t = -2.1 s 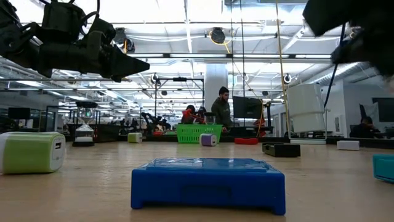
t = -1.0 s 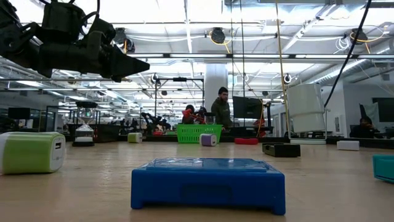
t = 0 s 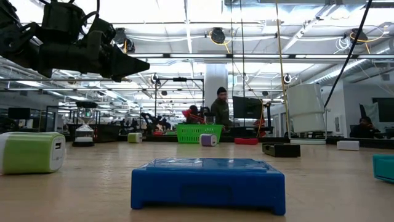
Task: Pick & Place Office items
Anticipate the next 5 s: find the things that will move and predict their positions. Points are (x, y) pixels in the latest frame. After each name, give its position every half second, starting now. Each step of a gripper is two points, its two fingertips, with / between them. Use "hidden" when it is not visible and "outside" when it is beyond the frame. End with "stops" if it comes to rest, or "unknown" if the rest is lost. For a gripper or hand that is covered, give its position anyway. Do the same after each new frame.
robot's left gripper: (151, 65)/(151, 65) (151, 65)/(151, 65) (151, 65)/(151, 65) (151, 65)/(151, 65) (151, 65)/(151, 65) (151, 65)/(151, 65) (153, 69)/(153, 68) (145, 51)/(145, 50) (58, 71)/(41, 57) outside outside
robot's right gripper: outside outside outside (271, 37)/(271, 37) (266, 39)/(266, 40) (263, 43)/(263, 43) (241, 56)/(241, 56) (234, 62)/(234, 62) (223, 66)/(223, 66) stops

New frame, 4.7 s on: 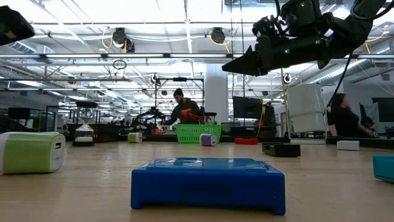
blue plastic box: (208, 185) (208, 185) (208, 185) (208, 185) (208, 185) (208, 185) (209, 184) (190, 142) (147, 66) (117, 58) (105, 83)
robot's left gripper: outside outside outside (81, 59)/(46, 37) (199, 107)/(181, 78) (201, 137)/(195, 131) (208, 167)/(201, 183) (199, 182)/(187, 202) (164, 37)/(162, 33) (107, 66)/(114, 68) (94, 98)/(102, 100)

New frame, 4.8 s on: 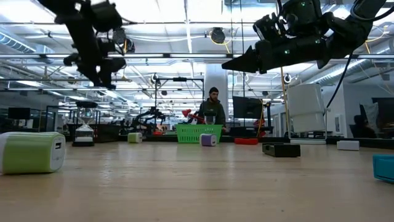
robot's left gripper: (102, 87)/(110, 89) (93, 115)/(102, 117) (101, 125)/(110, 127) (101, 119)/(112, 122) (142, 93)/(142, 93) (147, 81)/(147, 81) (139, 86)/(139, 86) stops
robot's right gripper: (223, 65)/(223, 65) (223, 65)/(223, 65) (223, 65)/(223, 65) (223, 65)/(223, 65) (223, 66)/(223, 66) (223, 66)/(224, 66) (227, 76)/(227, 76) (231, 88)/(231, 88) (236, 93)/(236, 93) (253, 99)/(253, 99) (307, 75)/(304, 81)

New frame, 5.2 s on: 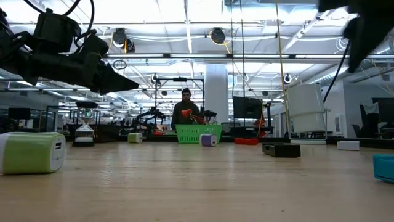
hourglass with blue sand: hidden hidden hidden hidden (311, 139) (305, 139) (309, 139) (272, 113) (222, 97) (192, 110) (175, 120)
robot's left gripper: (139, 85)/(139, 85) (139, 86)/(139, 85) (139, 86)/(139, 86) (139, 86)/(139, 86) (139, 86)/(139, 86) (138, 91)/(138, 91) (137, 94)/(137, 93) (137, 95)/(137, 95) (138, 90)/(138, 90) stops
robot's right gripper: (361, 59)/(354, 68) outside outside outside (377, 84)/(376, 84) (288, 115)/(282, 115) (298, 151)/(290, 147) (248, 104)/(247, 104) (205, 91)/(208, 94) (178, 95)/(182, 98) (166, 110)/(171, 113)

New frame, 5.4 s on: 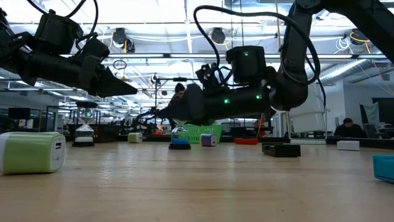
hourglass with blue sand: (180, 125) (180, 125) (180, 125) (181, 124) (181, 122) (182, 120) (186, 95) (188, 100) (191, 116) (192, 125) (192, 126)
robot's right gripper: (166, 113)/(173, 117) (176, 90)/(186, 97) (185, 89)/(193, 94) (175, 97)/(183, 101) (170, 104)/(177, 106) (174, 109)/(179, 110) (181, 71)/(187, 73) (185, 87)/(191, 89) (186, 106)/(192, 106) (187, 114)/(193, 113) (187, 114)/(194, 113)

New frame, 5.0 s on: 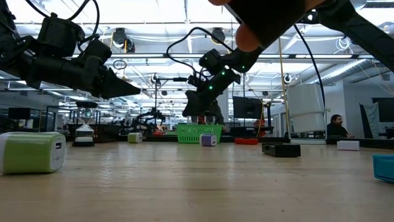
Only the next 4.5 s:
robot's left gripper: (141, 91)/(141, 91) (141, 93)/(141, 93) (141, 93)/(141, 92) (162, 86)/(162, 86) (189, 122)/(189, 122) (179, 98)/(179, 98) (186, 97)/(186, 97) (177, 104)/(177, 104) stops
robot's right gripper: (187, 114)/(194, 113) (187, 90)/(195, 91) (204, 78)/(206, 79) (241, 72)/(241, 72) (246, 68)/(246, 68) (247, 74)/(247, 74) (232, 111)/(238, 114) (211, 120)/(222, 121) (206, 136)/(217, 136) (211, 139)/(215, 139)

